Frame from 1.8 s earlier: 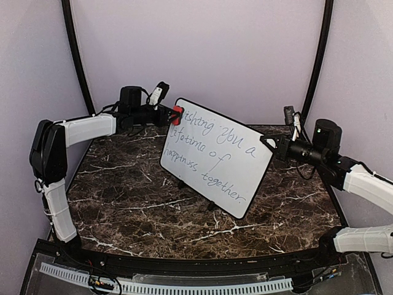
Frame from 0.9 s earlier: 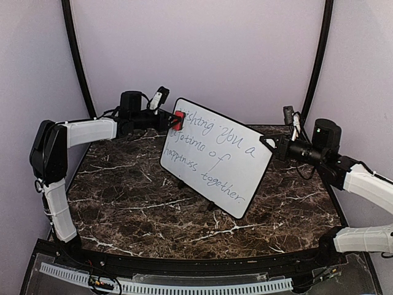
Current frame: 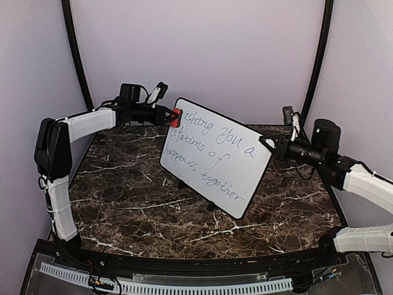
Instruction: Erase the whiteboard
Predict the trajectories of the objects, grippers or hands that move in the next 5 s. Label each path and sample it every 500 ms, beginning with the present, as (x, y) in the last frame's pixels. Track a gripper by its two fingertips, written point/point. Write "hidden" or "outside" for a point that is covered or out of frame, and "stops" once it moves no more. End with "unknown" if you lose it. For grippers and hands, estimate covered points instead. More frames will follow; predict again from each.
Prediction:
red eraser: (176, 118) (176, 124) (177, 122) (179, 114) (184, 127) (185, 115) (184, 122) (183, 123) (181, 126) (179, 129) (186, 126)
robot's left gripper: (174, 115)/(178, 117) (174, 123)/(177, 124) (176, 120)/(179, 122) (177, 111)/(180, 113) (183, 126)/(186, 128) (182, 114)/(186, 116) (182, 115)/(186, 117) (181, 122)/(184, 124) (181, 114)/(185, 115) (177, 127)/(180, 127) (182, 113)/(186, 113)

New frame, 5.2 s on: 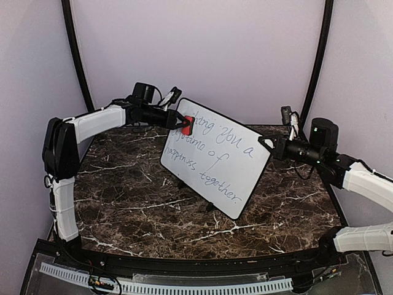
red eraser: (188, 125) (189, 125) (189, 118) (188, 128) (190, 119) (190, 128) (189, 135) (188, 138) (186, 128) (186, 121) (200, 131)
robot's left gripper: (186, 123)/(189, 124) (187, 126)/(190, 126) (187, 114)/(191, 115) (185, 128)/(188, 129) (189, 115)/(192, 116) (187, 132)/(190, 133) (190, 108)/(193, 109) (186, 135)/(190, 136) (183, 126)/(187, 126) (185, 119)/(188, 119) (198, 129)/(202, 130)

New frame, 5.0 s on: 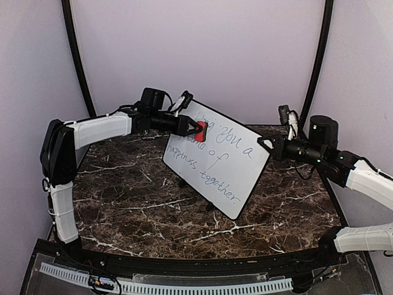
red eraser: (201, 132) (196, 124) (198, 120) (200, 117) (193, 109) (197, 113) (203, 119) (211, 122) (200, 114) (198, 114) (206, 123)
robot's left gripper: (198, 129)/(202, 130) (189, 118)/(193, 118) (198, 118)/(202, 119) (201, 118)/(205, 120) (188, 104)/(192, 105) (195, 114)/(199, 116) (200, 117)/(204, 118) (210, 120)/(214, 122) (192, 109)/(196, 110) (194, 110)/(198, 112) (209, 124)/(213, 126)

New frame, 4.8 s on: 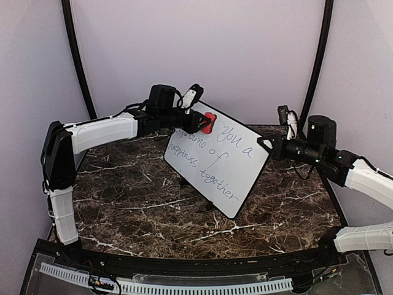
red eraser: (209, 122) (201, 123) (195, 124) (209, 128) (204, 125) (206, 123) (219, 129) (211, 125) (218, 133) (219, 136) (212, 129)
robot's left gripper: (206, 120)/(211, 123) (205, 124)/(209, 126) (192, 121)/(195, 123) (207, 126)/(211, 129) (198, 120)/(202, 122) (204, 117)/(208, 119) (217, 126)/(222, 129) (204, 120)/(208, 122) (213, 128)/(217, 131) (213, 131)/(217, 134) (204, 125)/(209, 127)

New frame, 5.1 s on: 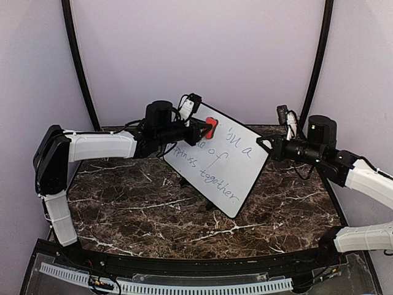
red eraser: (210, 128) (222, 131) (221, 128) (223, 128) (228, 134) (224, 132) (225, 131) (226, 130) (231, 133) (242, 144) (244, 152)
robot's left gripper: (207, 125)/(212, 128) (221, 127)/(226, 131) (207, 117)/(212, 120) (221, 125)/(226, 128) (229, 134)/(233, 138) (217, 126)/(221, 129) (227, 132)/(232, 136) (233, 138)/(237, 141) (223, 126)/(227, 129) (241, 143)/(245, 147) (237, 146)/(241, 149)

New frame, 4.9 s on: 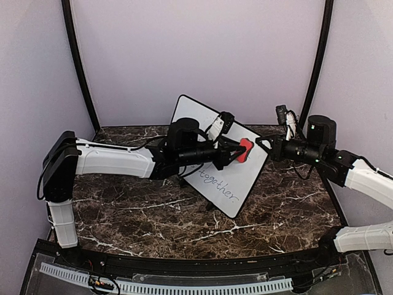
red eraser: (244, 151) (242, 155) (241, 166) (245, 157) (238, 163) (225, 175) (211, 171) (208, 171) stops
robot's left gripper: (239, 145)/(243, 148) (237, 151)/(241, 155) (235, 163)/(238, 166) (241, 149)/(244, 152) (235, 162)/(239, 165) (219, 170)/(223, 173) (188, 163)/(195, 166) (188, 163)/(203, 169) (197, 167)/(212, 173) (200, 166)/(212, 171) (203, 172)/(214, 175)

